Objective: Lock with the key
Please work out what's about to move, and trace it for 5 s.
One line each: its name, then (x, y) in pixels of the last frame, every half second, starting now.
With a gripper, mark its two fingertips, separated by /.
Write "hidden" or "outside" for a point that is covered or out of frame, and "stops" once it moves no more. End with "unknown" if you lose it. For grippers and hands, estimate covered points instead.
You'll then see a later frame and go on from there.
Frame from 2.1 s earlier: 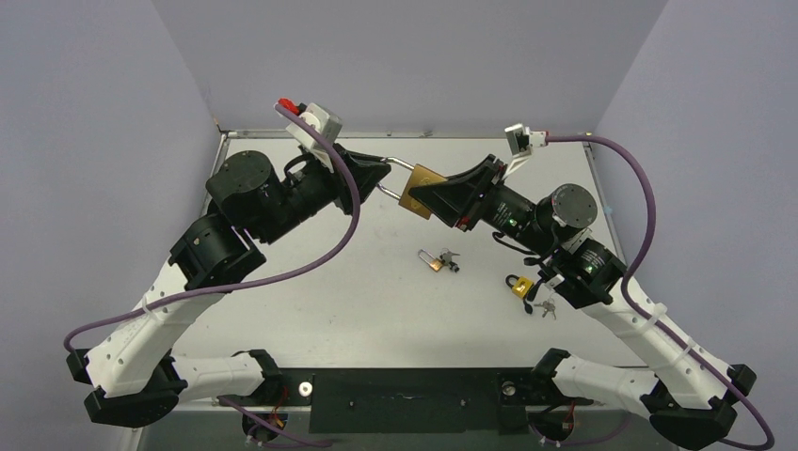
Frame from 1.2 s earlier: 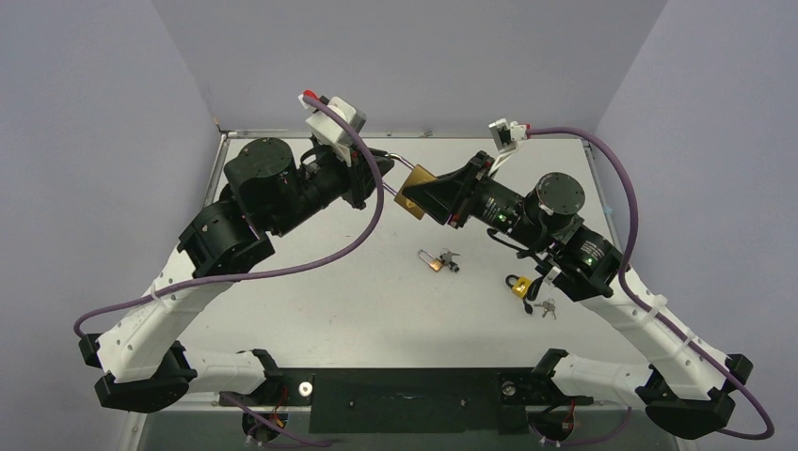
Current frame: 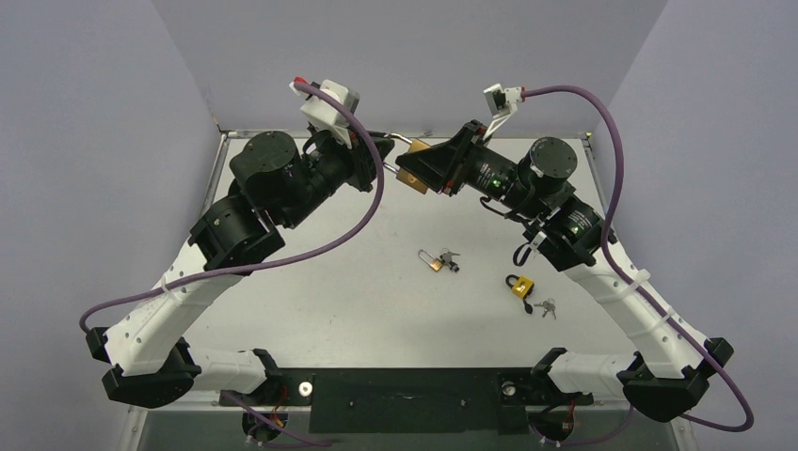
large brass padlock: (407, 163) (398, 175) (405, 185) (406, 184) (402, 190) (397, 189) (385, 183) (384, 172) (384, 168) (383, 169) (373, 158)
small silver key: hidden hidden hidden (434, 204) (417, 224) (411, 222) (399, 214) (400, 200) (400, 196) (399, 196) (394, 200)
robot's left gripper: (404, 147)/(405, 147) (386, 158)/(387, 158) (391, 171)/(394, 173) (403, 171)/(407, 174) (410, 176)/(410, 176) (402, 173)/(402, 173) (389, 166)/(389, 166) (386, 154)/(386, 155) (384, 148)/(384, 148) (383, 150)/(383, 150) (368, 128)/(368, 128)
robot's right gripper: (391, 159)/(394, 158) (384, 171)/(386, 170) (393, 184)/(394, 183) (396, 182)/(396, 181) (394, 186)/(394, 185) (392, 194)/(391, 185) (403, 191)/(405, 185) (403, 198)/(401, 193) (398, 201)/(397, 197) (396, 198)/(395, 196) (390, 208)/(391, 206)

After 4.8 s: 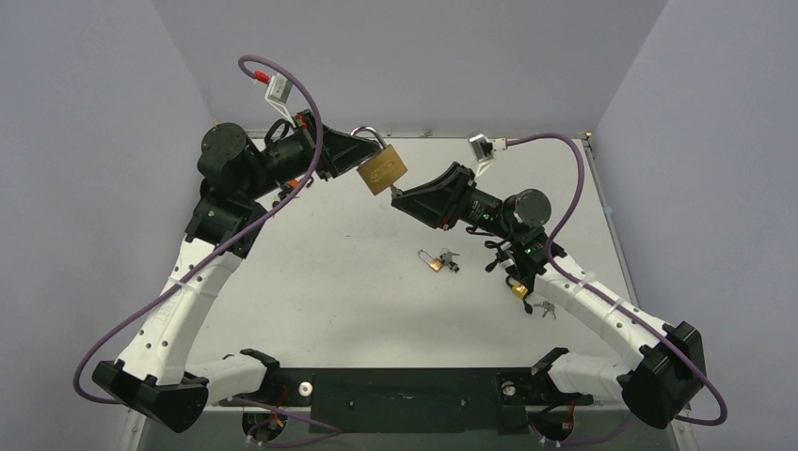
large brass padlock: (378, 162) (364, 151) (366, 193) (369, 231) stops
small silver key: (395, 192) (391, 218) (390, 234) (390, 244) stops
orange padlock: (294, 186) (294, 186) (294, 186) (294, 186) (294, 186) hidden hidden (294, 186) (300, 192) (307, 198) (308, 197)
black-headed keys on ring: (278, 203) (278, 203) (278, 203) (278, 203) (278, 203) (278, 203) (278, 203) (278, 203) (296, 206) (316, 207) (317, 207)
robot's left gripper: (377, 143)/(377, 143) (357, 124)/(357, 124) (366, 205)/(366, 205) (370, 221)/(371, 221) (364, 221)/(373, 214) (352, 201)/(365, 194) (291, 173)/(306, 163) (274, 174)/(288, 164) (288, 181)/(302, 171) (306, 204)/(322, 194) (298, 189)/(311, 177)
robot's right gripper: (393, 201)/(393, 199) (387, 213)/(389, 212) (391, 245)/(395, 245) (389, 241)/(393, 241) (384, 232)/(390, 233) (375, 222)/(393, 225) (377, 220)/(396, 223) (386, 236)/(405, 238) (394, 231)/(413, 232) (397, 238)/(416, 239) (397, 237)/(416, 238)

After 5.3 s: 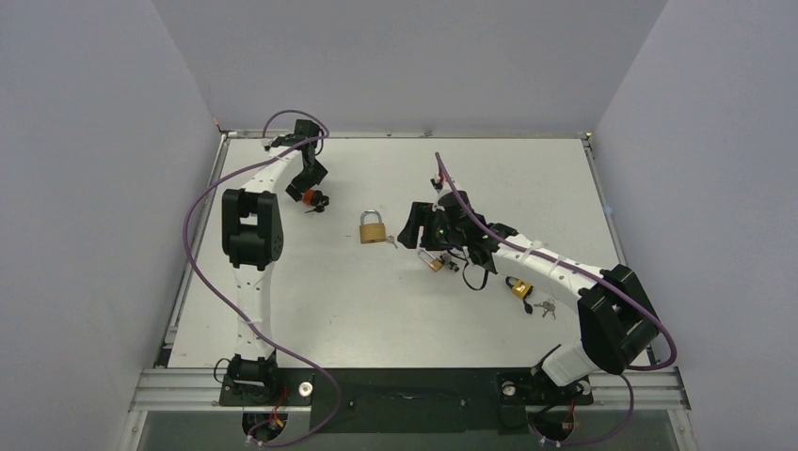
orange padlock: (309, 197) (310, 197) (310, 197) (337, 190) (361, 178) (383, 179) (392, 173) (398, 170) (400, 169) (404, 168) (408, 175)
black-headed keys on ring: (318, 207) (318, 207) (319, 207) (352, 205) (373, 193) (396, 198) (405, 198) (409, 196) hidden hidden (425, 215)
robot's left gripper: (301, 197)/(315, 184) (304, 204)/(316, 189) (309, 201)/(313, 194) (331, 200)/(336, 191) (365, 178)/(370, 168) (386, 181)/(390, 171) (394, 172)/(399, 162) (400, 173)/(404, 163) (402, 171)/(406, 161) (365, 157)/(371, 149) (365, 147)/(371, 154)
robot's right gripper: (400, 237)/(418, 238) (399, 238)/(417, 239) (397, 233)/(414, 235) (381, 211)/(403, 211) (386, 186)/(410, 187) (390, 178)/(413, 179) (391, 179)/(408, 180) (394, 174)/(403, 175) (398, 172)/(404, 173) (408, 173)/(414, 173) (400, 191)/(404, 189)

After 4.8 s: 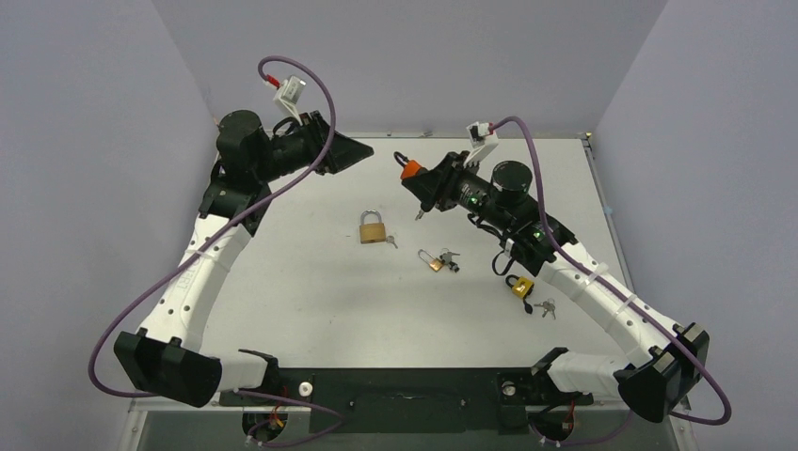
orange padlock: (409, 167) (407, 191) (402, 206) (400, 209) (401, 209) (401, 207) (406, 206) (407, 205) (404, 200) (405, 200) (406, 206)
black-headed keys on ring: (421, 208) (432, 229) (432, 241) (435, 245) (433, 245) (435, 242) (436, 240) (436, 239) (431, 236) (429, 237) (424, 242)
robot's left gripper: (363, 147)/(371, 147) (366, 160)/(368, 173) (375, 179)/(372, 195) (378, 185)/(375, 197) (382, 193)/(380, 202) (382, 197)/(382, 197) (392, 195)/(392, 195) (396, 191)/(396, 191) (396, 187)/(396, 187) (400, 185)/(400, 185) (405, 194)/(405, 194)
robot's right gripper: (406, 179)/(410, 178) (407, 206)/(409, 203) (402, 225)/(403, 222) (403, 225)/(403, 221) (402, 224)/(403, 220) (402, 223)/(404, 219) (408, 221)/(410, 217) (406, 220)/(408, 217) (400, 215)/(402, 211) (394, 217)/(396, 214) (397, 221)/(399, 218)

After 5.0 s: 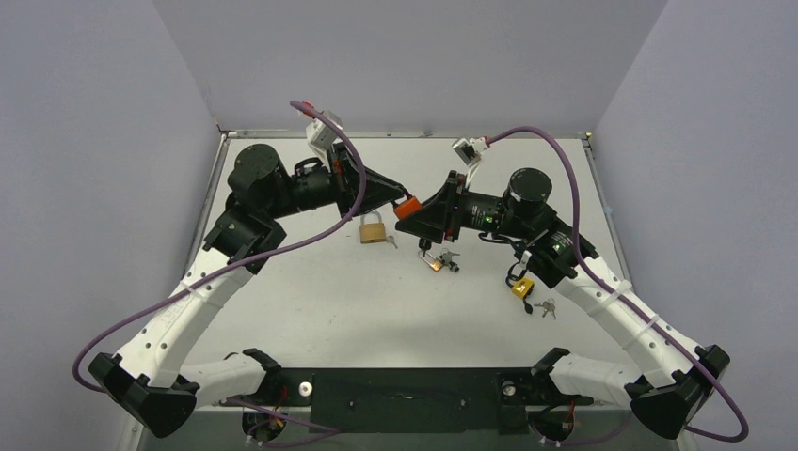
orange padlock: (407, 206) (406, 208) (407, 209) (407, 205) (398, 214) (389, 197) (388, 187) (386, 186) (383, 187) (380, 191) (350, 157)
black-headed keys on ring: (424, 242) (425, 243) (427, 244) (429, 239) (416, 243) (410, 223) (409, 214) (407, 212) (408, 213) (409, 219) (418, 224)
robot's left gripper: (405, 193)/(405, 193) (403, 198)/(403, 198) (408, 201)/(408, 201) (408, 198)/(408, 198) (395, 205)/(395, 205) (379, 185)/(379, 185) (377, 173)/(377, 173) (374, 170)/(374, 170) (371, 169)/(371, 169) (368, 174)/(368, 174) (343, 151)/(343, 151)
robot's right gripper: (396, 221)/(398, 218) (396, 223)/(398, 220) (399, 224)/(401, 222) (399, 221)/(402, 218) (394, 187)/(400, 177) (418, 197)/(425, 187) (409, 206)/(411, 200) (402, 203)/(403, 201) (400, 203)/(400, 202) (403, 211)/(403, 211) (412, 219)/(412, 219)

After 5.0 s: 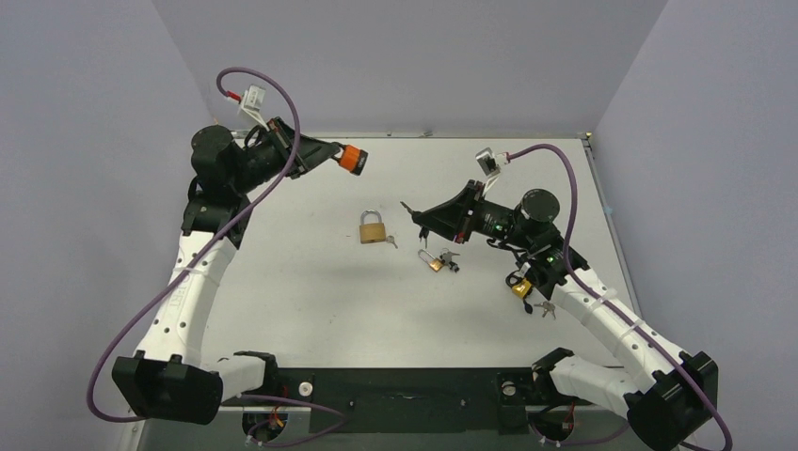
orange padlock: (349, 157) (299, 169) (296, 183) (289, 189) stops
black-headed keys on ring: (418, 224) (429, 218) (434, 221) (430, 223) (415, 213) (373, 187) (331, 176) (311, 188) (306, 193) stops
robot's left gripper: (338, 146)/(338, 146) (291, 162)/(291, 162) (289, 177)/(289, 177) (280, 183)/(280, 183) (270, 193)/(276, 184) (266, 189)/(274, 178) (279, 203)/(291, 193) (282, 223)/(295, 215) (290, 226)/(303, 218) (294, 225)/(307, 217) (314, 217)/(328, 211)
robot's right gripper: (415, 218)/(415, 218) (426, 212)/(426, 212) (430, 216)/(430, 216) (427, 216)/(427, 216) (415, 211)/(415, 211) (370, 182)/(370, 182) (325, 170)/(325, 170) (307, 184)/(307, 184) (298, 176)/(306, 186) (297, 179)/(314, 192) (317, 164)/(337, 176)

